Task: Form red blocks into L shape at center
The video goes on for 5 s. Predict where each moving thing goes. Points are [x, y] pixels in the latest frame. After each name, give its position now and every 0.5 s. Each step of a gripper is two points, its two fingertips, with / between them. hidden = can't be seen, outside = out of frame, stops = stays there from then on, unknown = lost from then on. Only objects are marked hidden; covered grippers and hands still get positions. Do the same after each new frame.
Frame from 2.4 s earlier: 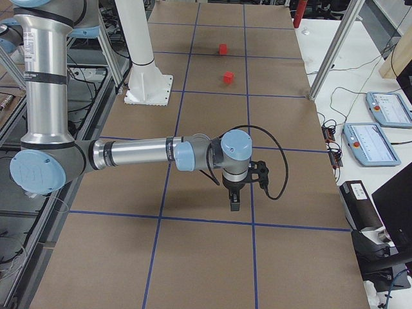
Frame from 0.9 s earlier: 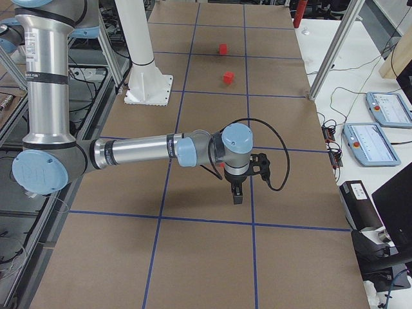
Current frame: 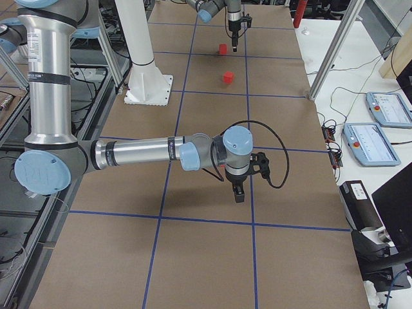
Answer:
red block: [228, 77] [228, 77] [228, 77] [228, 77] [228, 77] [229, 78] [234, 81] [238, 84] [238, 86] [237, 88] [237, 89]
robot's left gripper: [235, 47]/[234, 53] [230, 63]/[225, 69] [231, 70]/[226, 76] [231, 72]/[226, 79] [229, 75]/[224, 82] [228, 77]/[226, 81] [233, 80]/[232, 85] [237, 84]/[237, 88] [237, 86]/[237, 91] stops

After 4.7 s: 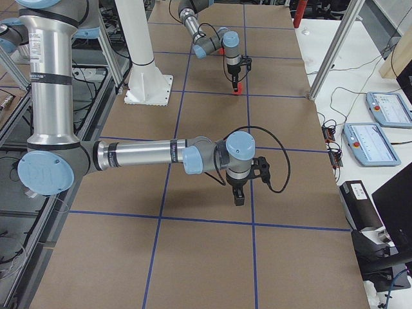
red block: hidden hidden hidden [225, 160] [225, 160] [226, 156] [229, 146] [232, 137] [229, 106] [225, 81] [223, 81]
robot's left gripper: [236, 87]/[235, 93] [235, 87]/[235, 94] [241, 78]/[241, 86] [250, 55]/[251, 62] [251, 47]/[252, 54] [251, 48]/[252, 55] [250, 48]/[251, 55] [250, 48]/[250, 55] [250, 43]/[250, 49] [251, 27]/[251, 33] [251, 22]/[250, 28]
robot's right gripper: [233, 180]/[237, 201] [235, 178]/[240, 198] [238, 164]/[243, 184] [234, 143]/[238, 159] [228, 144]/[232, 159] [223, 151]/[227, 166] [221, 154]/[224, 166] [226, 143]/[228, 152] [230, 99]/[231, 106] [220, 73]/[220, 79] [219, 77]/[219, 83]

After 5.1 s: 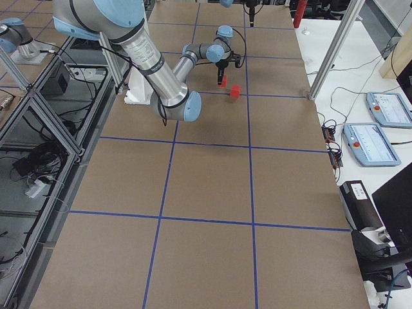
red block: [222, 81] [225, 84] [227, 87] [229, 89] [230, 89] stops
robot's left gripper: [251, 23]/[250, 28] [251, 23]/[250, 28] [250, 23]/[250, 28] [250, 23]/[250, 29] [250, 23]/[250, 28] [250, 23]/[250, 28] [250, 23]/[250, 28] [250, 23]/[250, 28] [240, 28]/[241, 33] [230, 40]/[230, 47] [225, 43]/[225, 50]
robot's right gripper: [220, 79]/[219, 84] [223, 83]/[222, 88] [225, 85]/[225, 91] [227, 86]/[227, 91] [227, 87]/[227, 93] [228, 88]/[228, 94] [229, 87]/[229, 95] [231, 83]/[232, 93] [240, 82]/[240, 93] [246, 87]/[247, 98] [247, 88]/[248, 99]

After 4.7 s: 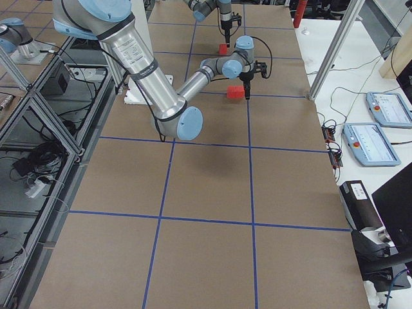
red block: [223, 49] [223, 49] [223, 49] [227, 46] [236, 44] [245, 52] hidden hidden hidden hidden hidden
robot's left gripper: [227, 42]/[227, 48] [223, 44]/[223, 51] [222, 47]/[222, 52] [226, 43]/[226, 47] [234, 42]/[237, 46] [242, 53]/[249, 55] [238, 69]/[246, 70] [239, 73]/[246, 74] [239, 81]/[246, 82] [236, 84]/[243, 84] [235, 84]/[243, 85]
robot's right gripper: [247, 88]/[247, 99] [247, 89]/[247, 100] [246, 90]/[247, 101] [246, 91]/[247, 102] [246, 95]/[248, 106] [247, 105]/[250, 118] [243, 107]/[246, 120] [241, 105]/[244, 118] stops

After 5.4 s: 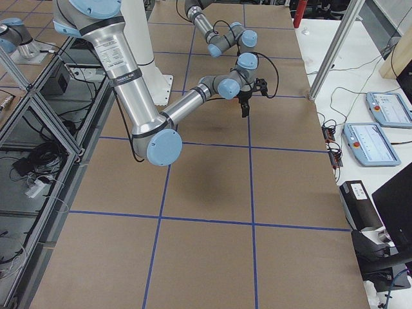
robot's left gripper: [234, 85]/[243, 86] [232, 82]/[246, 84] [236, 70]/[249, 74] [234, 51]/[244, 57] [236, 28]/[240, 36] [238, 5]/[237, 13] outside/[229, 3] outside/[226, 2] stops
robot's right gripper: [240, 103]/[244, 116] [240, 103]/[244, 116] [240, 105]/[243, 118] [242, 114]/[245, 128] [247, 139]/[250, 154] [249, 167]/[252, 186] [239, 187]/[241, 209] [234, 194]/[235, 216] [234, 200]/[234, 223] [233, 191]/[233, 214] [230, 183]/[230, 205]

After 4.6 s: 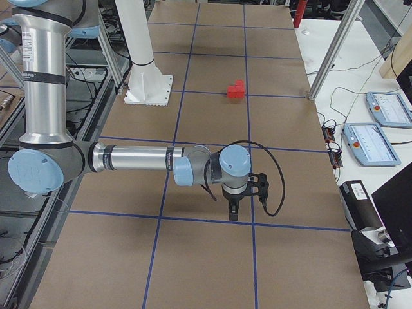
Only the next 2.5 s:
robot's right gripper: [233, 188]/[232, 211] [230, 182]/[230, 204] stops

